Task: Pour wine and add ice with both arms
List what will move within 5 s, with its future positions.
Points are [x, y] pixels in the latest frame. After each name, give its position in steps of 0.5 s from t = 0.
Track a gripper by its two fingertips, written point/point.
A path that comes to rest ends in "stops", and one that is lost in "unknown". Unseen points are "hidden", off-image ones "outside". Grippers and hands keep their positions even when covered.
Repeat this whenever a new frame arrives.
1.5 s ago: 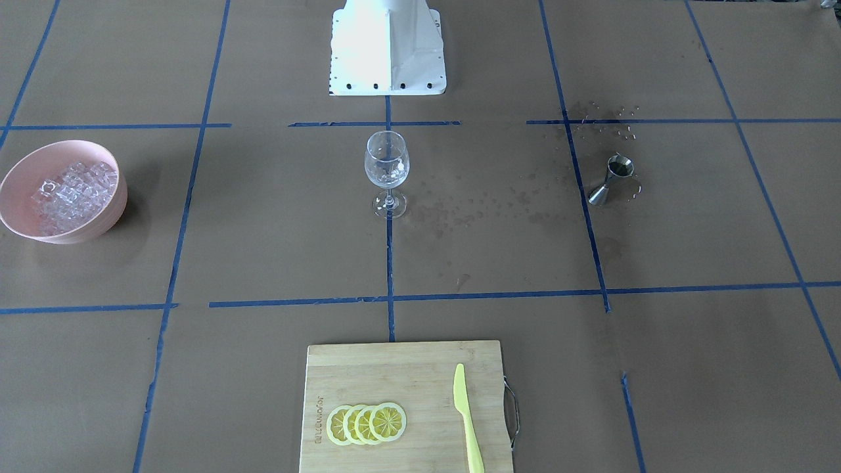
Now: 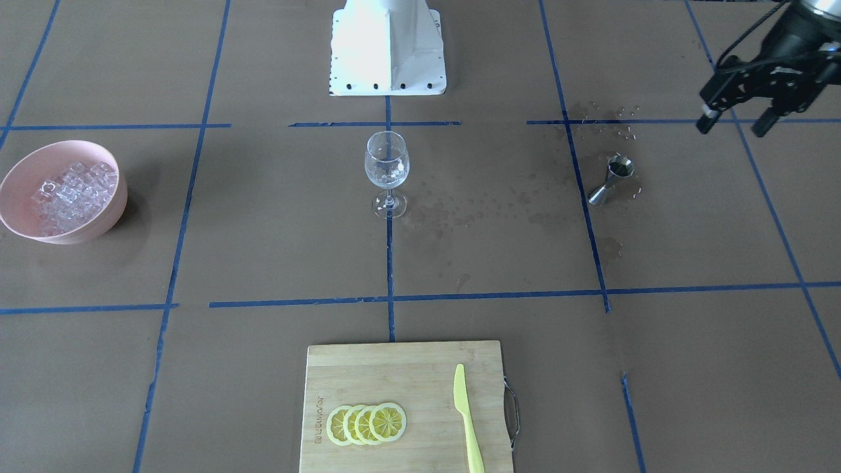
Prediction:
robot's left gripper: [751, 133]/[700, 130] [688, 127]/[646, 124] [653, 127]/[614, 127] [642, 130]/[603, 129] [645, 147]/[604, 149] [627, 171]/[586, 175] [627, 179]/[586, 184] [627, 183]/[586, 187] [625, 186]/[591, 190] [622, 189]/[595, 192] [618, 192]/[600, 194]

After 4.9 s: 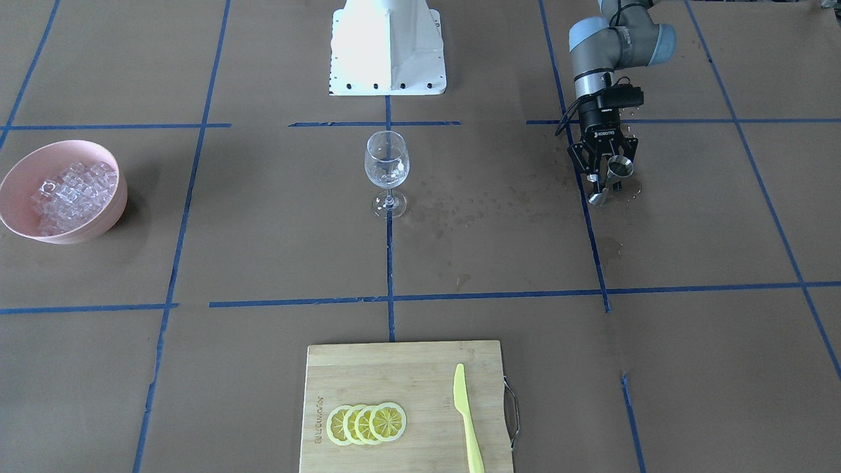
steel jigger: [611, 179] [616, 177] [621, 174] [625, 169] [608, 165] [564, 167] [520, 169] [489, 164] [460, 159] [451, 150] [442, 141]
robot's left gripper: [618, 191]/[599, 194] [613, 191]/[604, 192] [623, 191]/[613, 192] [630, 184]/[619, 184] [624, 181]/[611, 181] [587, 185]/[573, 184] [527, 189]/[514, 188] [481, 186]/[468, 184] [464, 178]/[452, 176] [456, 167]/[444, 166] [449, 161]/[437, 161]

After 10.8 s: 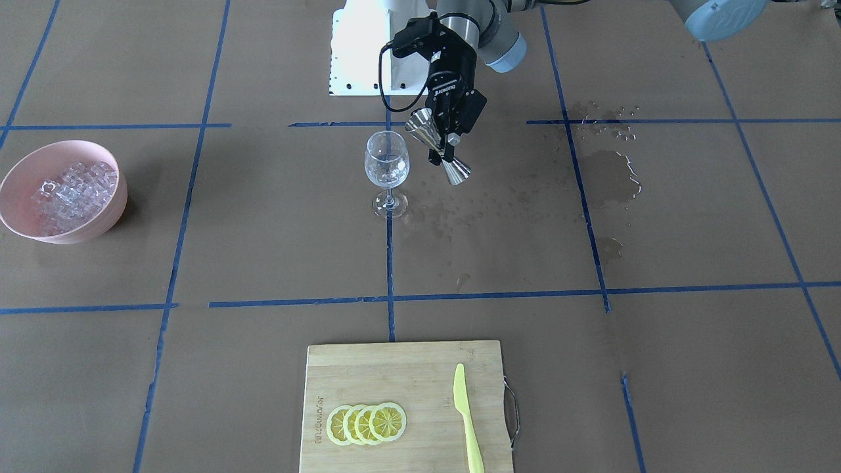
steel jigger: [438, 146] [465, 154] [492, 161] [522, 167] [560, 167] [594, 170] [616, 173] [629, 176] [642, 179] stops
robot's left gripper: [447, 161]/[437, 164] [488, 163]/[476, 165] [503, 170]/[491, 170] [526, 191]/[513, 189] [568, 193]/[555, 191] [584, 187]/[572, 184] [628, 191]/[616, 189] [651, 192]/[638, 191] [651, 195]/[639, 194] [649, 199]/[637, 199] [645, 201]/[633, 200]
robot's right gripper: outside outside outside outside outside outside [23, 178]/outside [55, 176]/[3, 177] [73, 171]/[19, 175] [81, 179]/[28, 182] [88, 186]/[40, 184]

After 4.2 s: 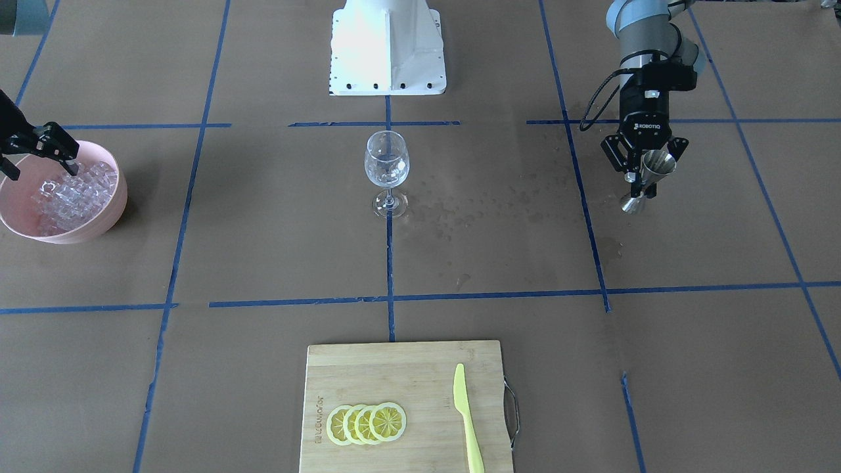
steel jigger: [648, 180] [644, 182] [641, 184] [638, 186] [635, 187] [632, 188] [630, 191] [628, 193] [625, 196] [620, 194] [616, 193]
clear ice cube: [66, 189] [66, 189] [66, 189] [66, 189] [66, 189] [65, 189] [62, 184] [59, 179] [57, 175] [59, 170] [61, 166]
robot's left gripper: [651, 197]/[639, 197] [646, 200]/[634, 200] [644, 201]/[632, 201] [641, 203]/[629, 203] [639, 205]/[627, 204] [634, 206]/[622, 206] [628, 214]/[616, 214] [633, 220]/[622, 220] [626, 211]/[616, 211] [616, 203]/[606, 203] [617, 204]/[607, 204]
robot's right gripper: [76, 173]/[23, 177] [85, 184]/[34, 184] [92, 186]/[46, 184] [93, 192]/[57, 190] [90, 193]/[59, 192] [81, 193]/[67, 193] [72, 189]/[58, 189] [66, 181]/[52, 181] [68, 173]/[54, 174] [72, 168]/[57, 169] [73, 164]/[59, 165]

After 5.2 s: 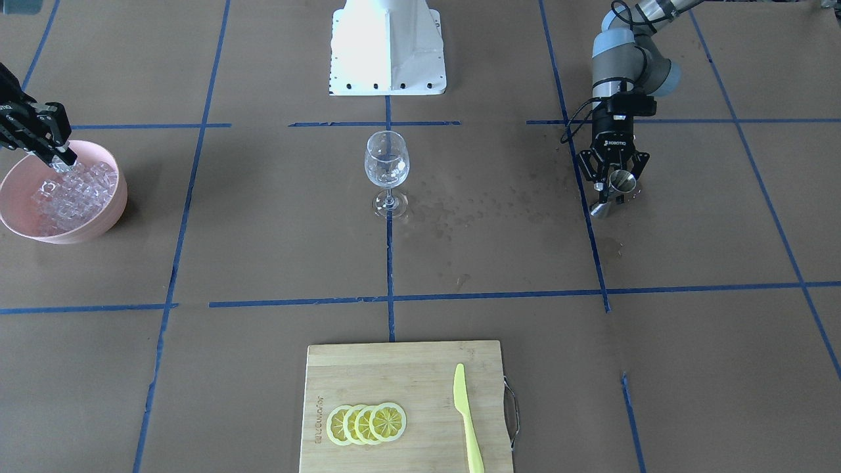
clear ice cube: [62, 164] [64, 163] [68, 161] [93, 153] [118, 145] [180, 139] [267, 134] [353, 129] [376, 130] [383, 140] [385, 159]
robot's left gripper: [619, 204]/[605, 204] [623, 202]/[597, 201] [630, 193]/[586, 189] [625, 181]/[581, 175] [628, 159]/[585, 154] [617, 132]/[577, 124] [612, 111]/[573, 100] [617, 102]/[580, 91] [619, 92]/[581, 83] [619, 80]/[580, 70] [638, 80]/[597, 67]
robot's right gripper: [74, 163]/[59, 164] [74, 162]/[60, 164] [79, 160]/[65, 161] [93, 145]/[80, 147] [122, 143]/[109, 146] [185, 132]/[172, 137] [280, 129]/[267, 135] [368, 125]/[355, 131] [391, 124]/[377, 130] [396, 126]/[379, 133] [408, 112]/[362, 131]

